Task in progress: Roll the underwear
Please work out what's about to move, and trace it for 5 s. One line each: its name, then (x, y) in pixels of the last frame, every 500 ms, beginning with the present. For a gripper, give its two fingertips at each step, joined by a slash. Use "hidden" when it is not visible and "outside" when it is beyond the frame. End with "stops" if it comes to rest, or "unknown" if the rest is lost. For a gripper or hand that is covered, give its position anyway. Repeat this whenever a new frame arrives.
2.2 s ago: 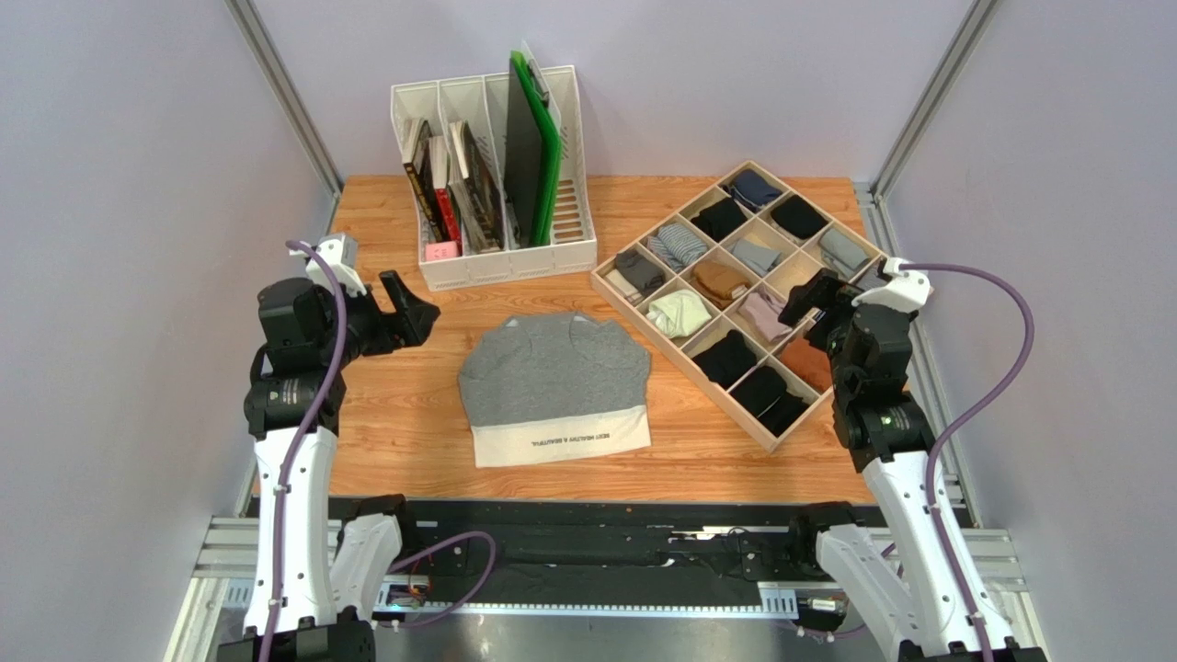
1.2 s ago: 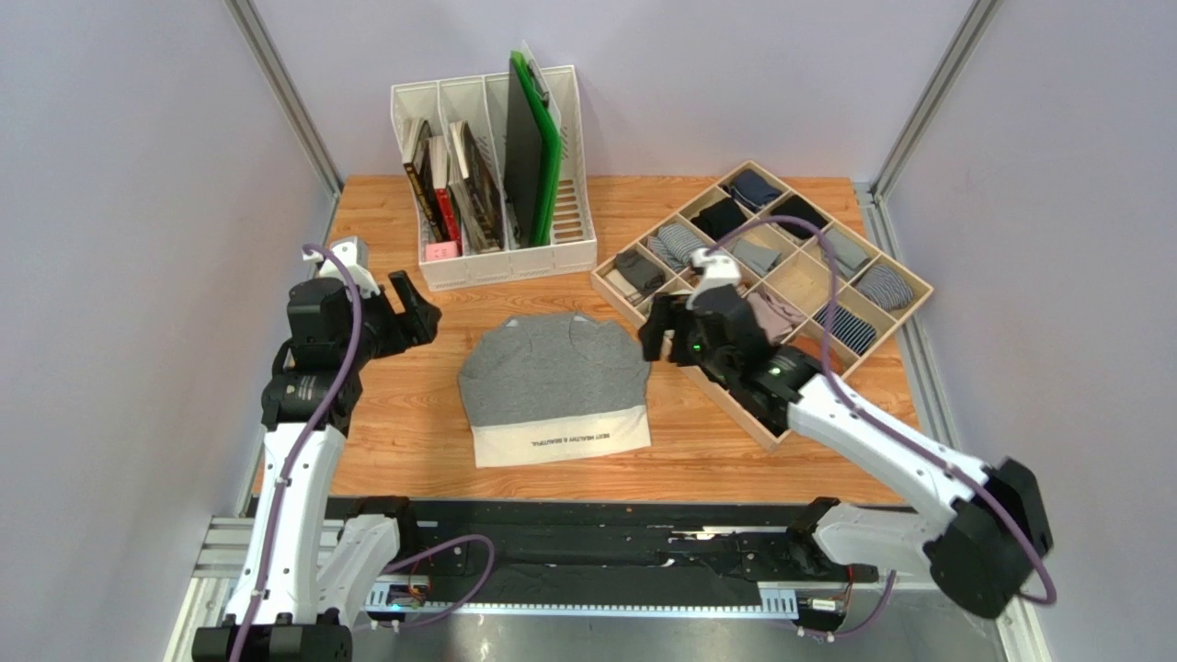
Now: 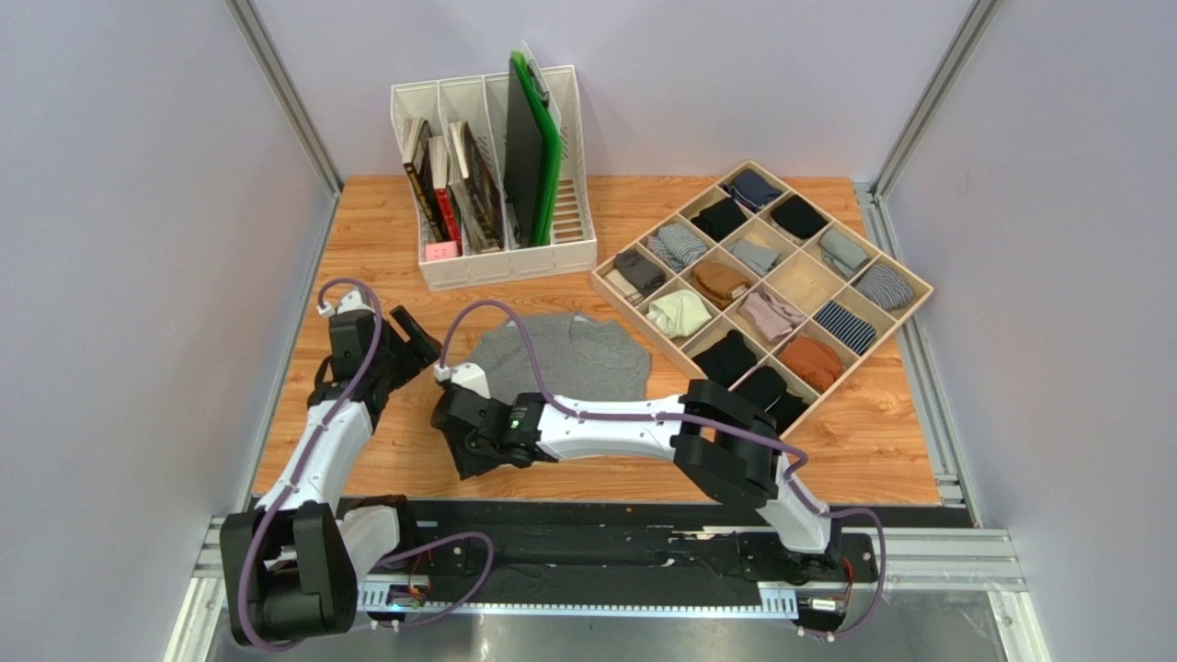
robot's left gripper: (406, 367)/(436, 344) (408, 364)/(437, 342) (410, 362)/(439, 340) (412, 362)/(440, 341) (412, 362)/(439, 342) (417, 366)/(436, 352) (444, 377)/(458, 369) (448, 390)/(463, 381) (461, 385)/(462, 384) (460, 367)/(460, 367) (489, 351)/(489, 351)
robot's right gripper: (461, 466)/(477, 458) (478, 465)/(489, 459) (468, 464)/(479, 458) (469, 464)/(478, 458) (473, 461)/(481, 456) (486, 460)/(486, 460) (484, 458)/(484, 458) (481, 459)/(481, 459) (480, 460)/(480, 460) (479, 458)/(479, 458) (504, 444)/(504, 444)

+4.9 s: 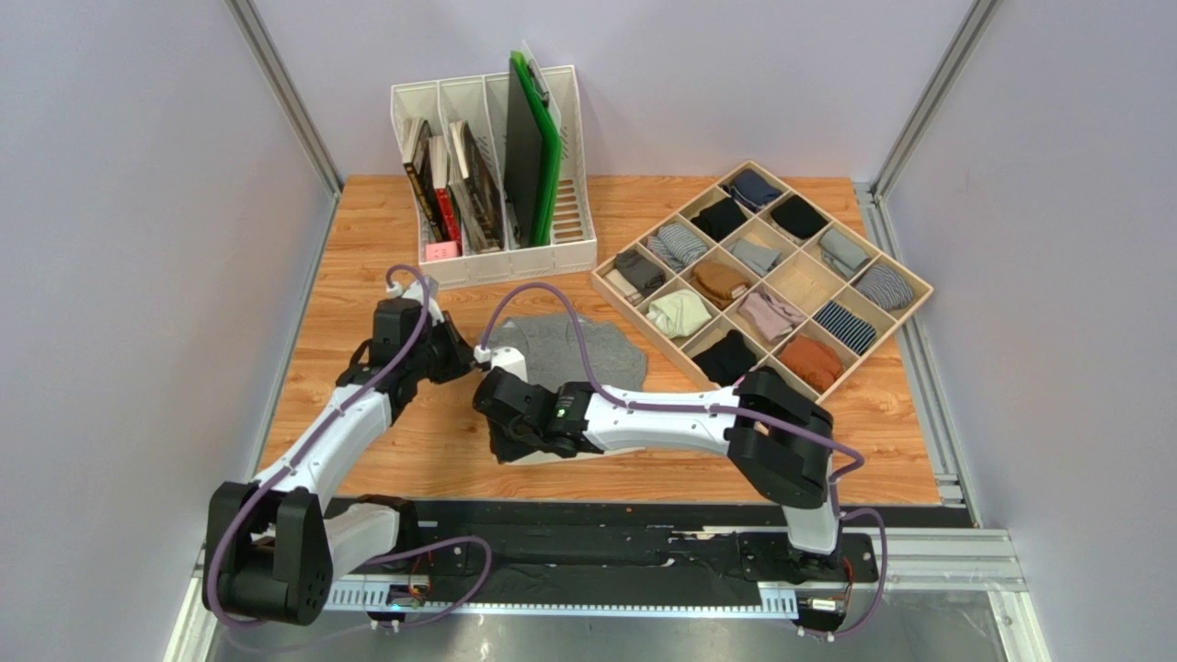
grey underwear with cream waistband: (566, 388) (579, 388) (587, 390) (594, 390) (603, 392) (608, 394) stops
robot's left gripper: (481, 357)/(481, 357) (532, 343)/(532, 343) (591, 339)/(591, 339) (611, 343)/(611, 343) (620, 346)/(620, 346) (635, 345)/(635, 345) (642, 350)/(642, 350) (639, 330)/(668, 336) (566, 306)/(592, 306) (550, 313)/(568, 312) (552, 316)/(567, 314)
robot's right gripper: (497, 446)/(497, 446) (547, 436)/(547, 436) (603, 432)/(603, 432) (624, 438)/(624, 438) (643, 438)/(643, 438) (656, 439)/(656, 439) (666, 443)/(666, 443) (668, 441)/(693, 441) (643, 428)/(656, 428) (610, 449)/(621, 447) (579, 454)/(594, 451)

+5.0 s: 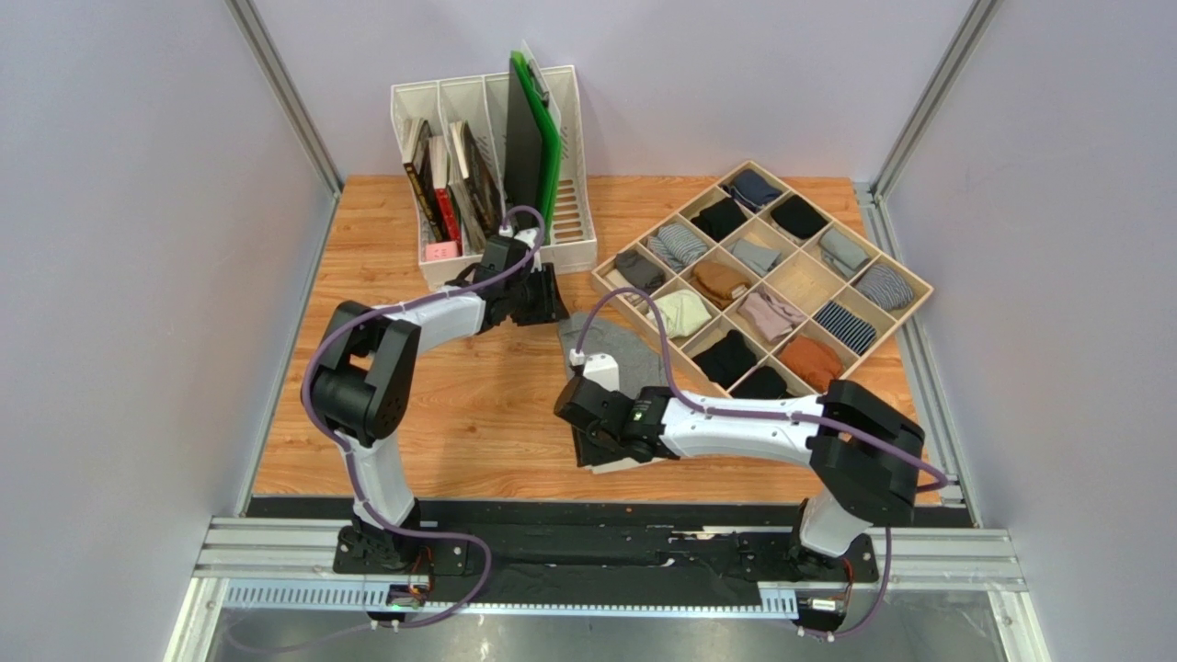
robot's left gripper: (552, 316)/(567, 314) (557, 313)/(571, 311) (554, 324)/(568, 322) (558, 321)/(567, 319) (566, 320)/(566, 320) (568, 308)/(568, 308) (566, 307)/(566, 307) (567, 290)/(567, 290) (552, 298)/(570, 299) (534, 318)/(554, 317) (533, 357)/(553, 354)
robot's right gripper: (579, 454)/(594, 451) (584, 464)/(601, 459) (594, 463)/(595, 462) (594, 463)/(595, 462) (594, 463)/(594, 463) (594, 464)/(594, 464) (592, 466)/(592, 466) (592, 467)/(592, 467) (579, 465)/(609, 454) (657, 422)/(686, 422) (649, 435)/(676, 436)

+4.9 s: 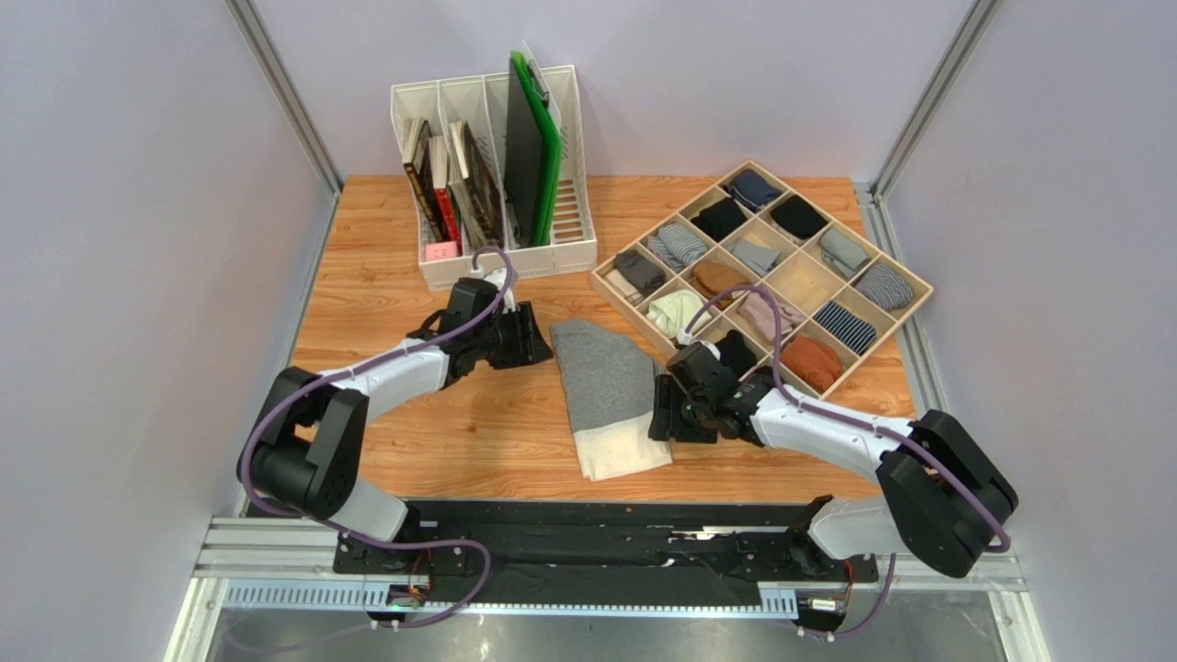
grey underwear with cream waistband: (611, 401) (611, 401) (611, 401) (611, 403) (602, 403) (596, 407) (594, 408) (587, 410) (582, 410) stops
robot's left gripper: (532, 356)/(552, 353) (537, 365)/(556, 362) (549, 384)/(563, 382) (562, 380)/(569, 378) (566, 377)/(573, 376) (570, 379)/(573, 379) (573, 381)/(573, 381) (574, 381)/(574, 381) (574, 381)/(574, 381) (574, 381)/(574, 381) (555, 374)/(569, 371)
robot's right gripper: (651, 435)/(678, 436) (653, 433)/(663, 434) (659, 435)/(659, 435) (657, 435)/(657, 435) (627, 433)/(627, 433) (605, 438)/(605, 438) (589, 436)/(589, 436) (569, 445)/(569, 445) (559, 444)/(559, 444) (540, 446)/(557, 441) (571, 410)/(599, 404)

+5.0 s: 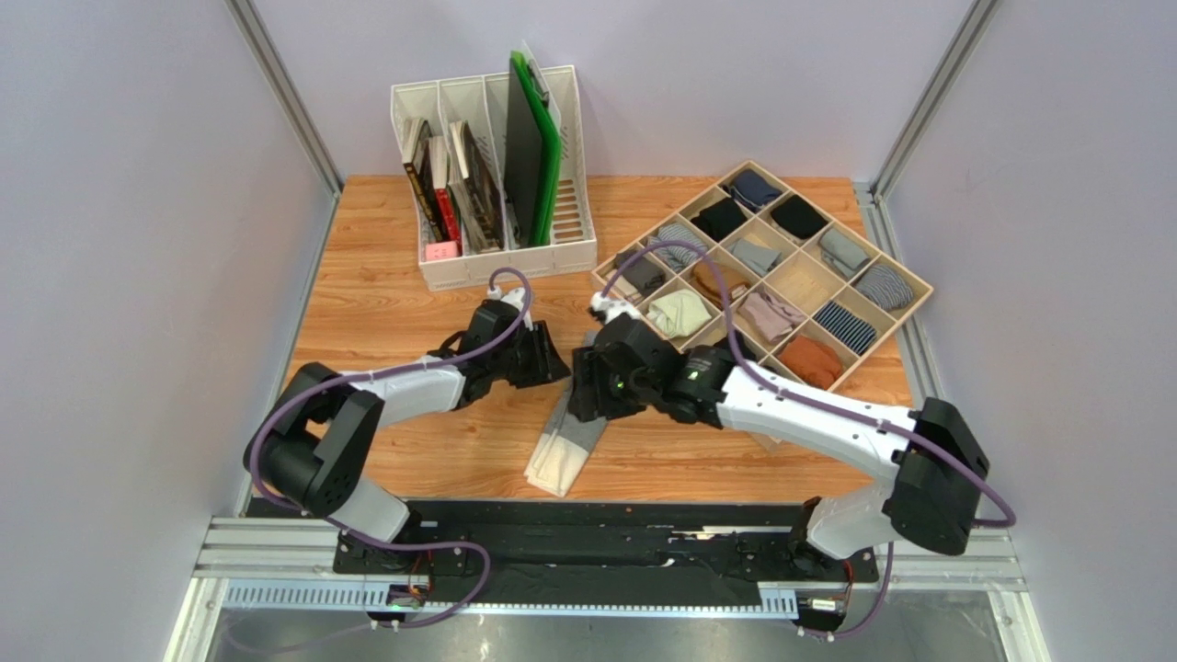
robot's left gripper: (555, 374)/(569, 371) (560, 366)/(572, 366) (576, 382)/(584, 382) (574, 383)/(584, 384) (583, 385)/(583, 385) (582, 371)/(582, 371) (574, 372)/(574, 372) (562, 374)/(562, 374) stops
robot's right gripper: (571, 410)/(599, 404) (615, 392)/(637, 391) (612, 399)/(634, 399) (611, 400)/(633, 400) (608, 403)/(630, 403) (609, 404)/(631, 404) (609, 405)/(631, 404) (621, 395)/(641, 395) (614, 363)/(627, 364) (608, 354)/(620, 356) (611, 351)/(613, 351)

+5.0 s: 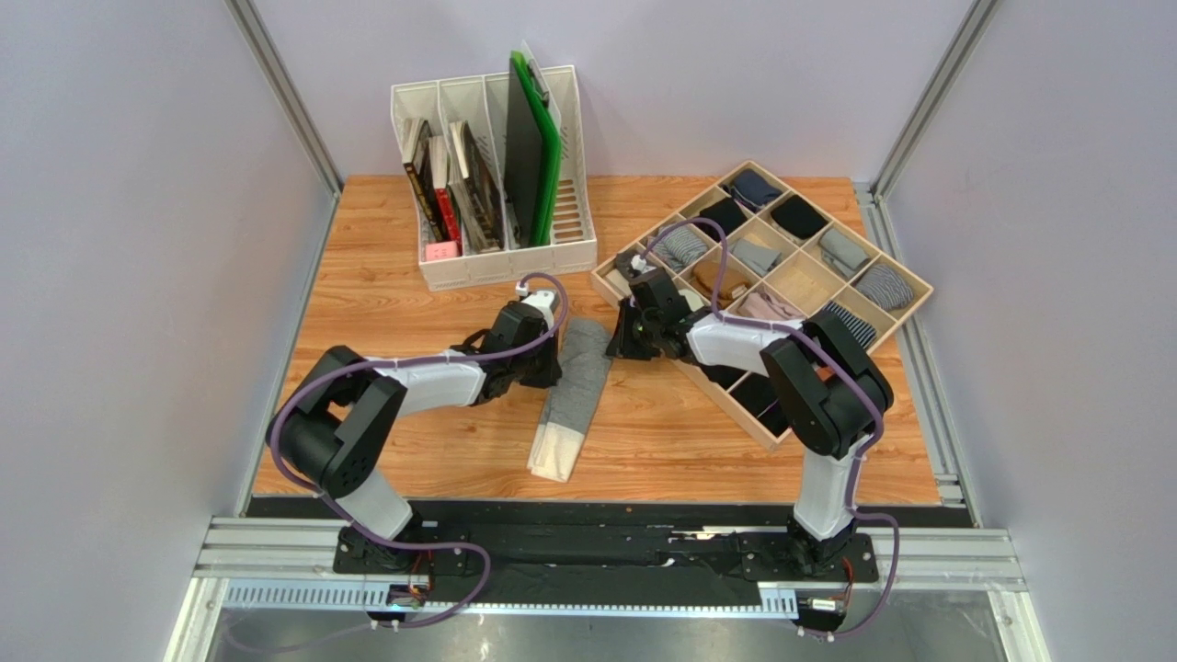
grey underwear with cream waistband: (572, 397) (577, 395) (576, 395) (572, 397) (570, 397) (567, 397) (566, 397) (571, 387) (577, 380) (583, 371) (585, 371)
robot's left gripper: (560, 373)/(560, 373) (560, 372)/(560, 372) (557, 373)/(557, 373) (536, 370)/(557, 371) (527, 395)/(550, 394) (542, 409)/(562, 405) (557, 415)/(560, 415) (560, 407)/(560, 407) (568, 394)/(568, 394) stops
robot's right gripper: (611, 351)/(613, 351) (609, 334)/(610, 334) (597, 326)/(616, 327) (587, 383)/(601, 382) (574, 424)/(579, 423) (565, 425)/(570, 424) (565, 424)/(569, 423) (581, 423)/(598, 418) (611, 447)/(629, 436) (598, 462)/(616, 443) (582, 460)/(596, 438)

